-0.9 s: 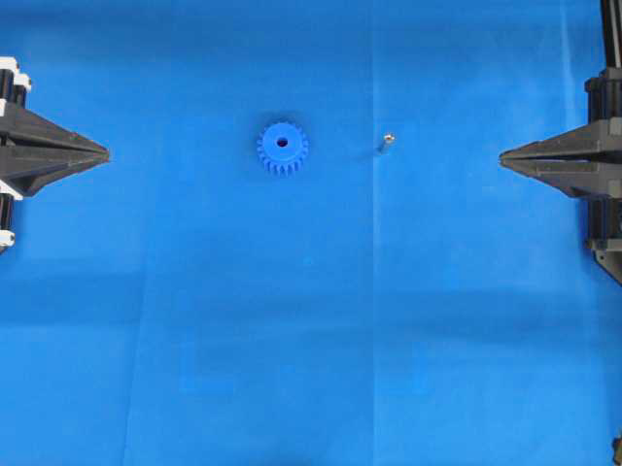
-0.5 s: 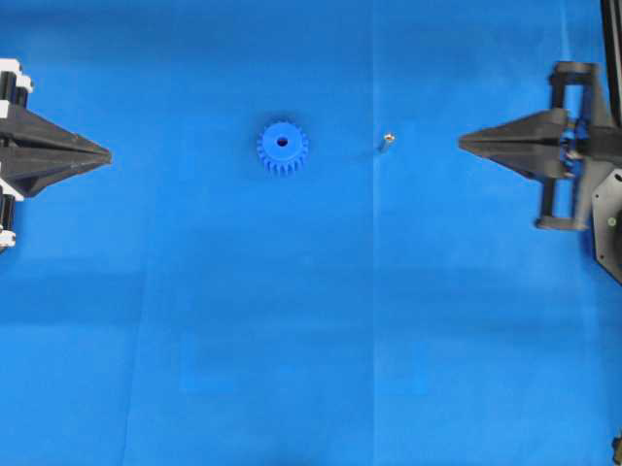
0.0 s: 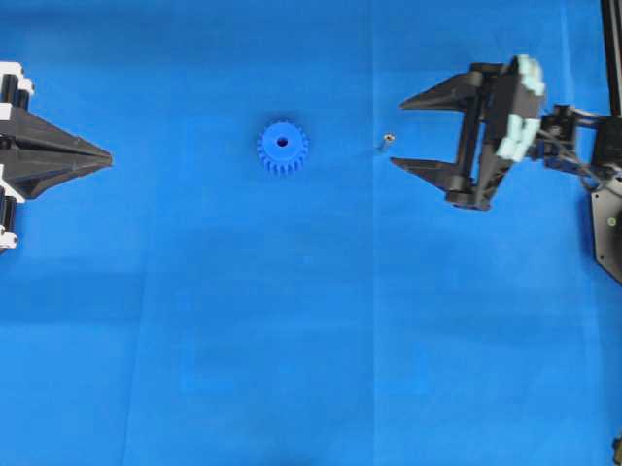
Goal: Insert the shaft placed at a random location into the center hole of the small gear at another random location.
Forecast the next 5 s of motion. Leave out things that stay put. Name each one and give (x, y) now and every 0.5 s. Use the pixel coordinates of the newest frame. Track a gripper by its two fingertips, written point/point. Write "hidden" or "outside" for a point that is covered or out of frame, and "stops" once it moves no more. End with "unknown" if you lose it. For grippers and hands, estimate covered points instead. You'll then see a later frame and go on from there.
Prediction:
small metal shaft: (387, 143) (387, 143) (387, 143) (387, 142) (392, 134) (366, 128) (318, 129) (279, 130) (278, 135) (276, 131) (273, 130)
robot's right gripper: (390, 158)/(404, 104) (378, 162)/(394, 116) (376, 155)/(386, 125) (381, 143)/(382, 138) (387, 127)/(388, 122) (375, 122)/(376, 117) (293, 128)/(295, 122) (268, 129)/(270, 123) (268, 135)/(269, 130) (266, 130)/(267, 125) (264, 124)/(265, 119)

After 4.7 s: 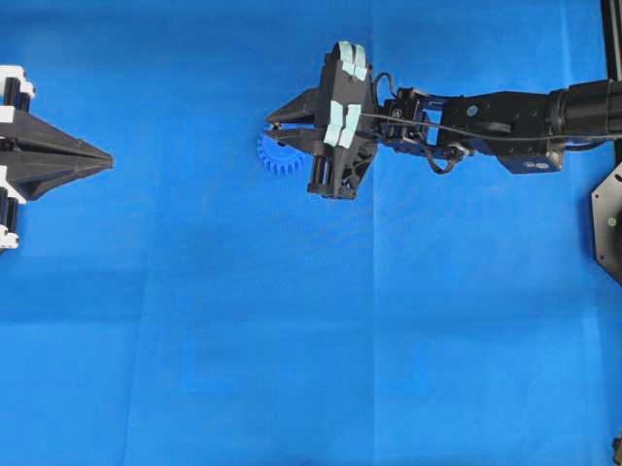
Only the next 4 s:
small metal shaft: (275, 128) (272, 131) (268, 133) (271, 127) (274, 133) (277, 138) (280, 141) stops
robot's right gripper: (264, 125)/(266, 119) (263, 128)/(264, 122) (263, 132)/(264, 127) (262, 124)/(263, 118) (265, 132)/(267, 126) (268, 137)/(269, 132) (271, 142)/(272, 137) (264, 163)/(279, 109) (265, 149)/(280, 95)

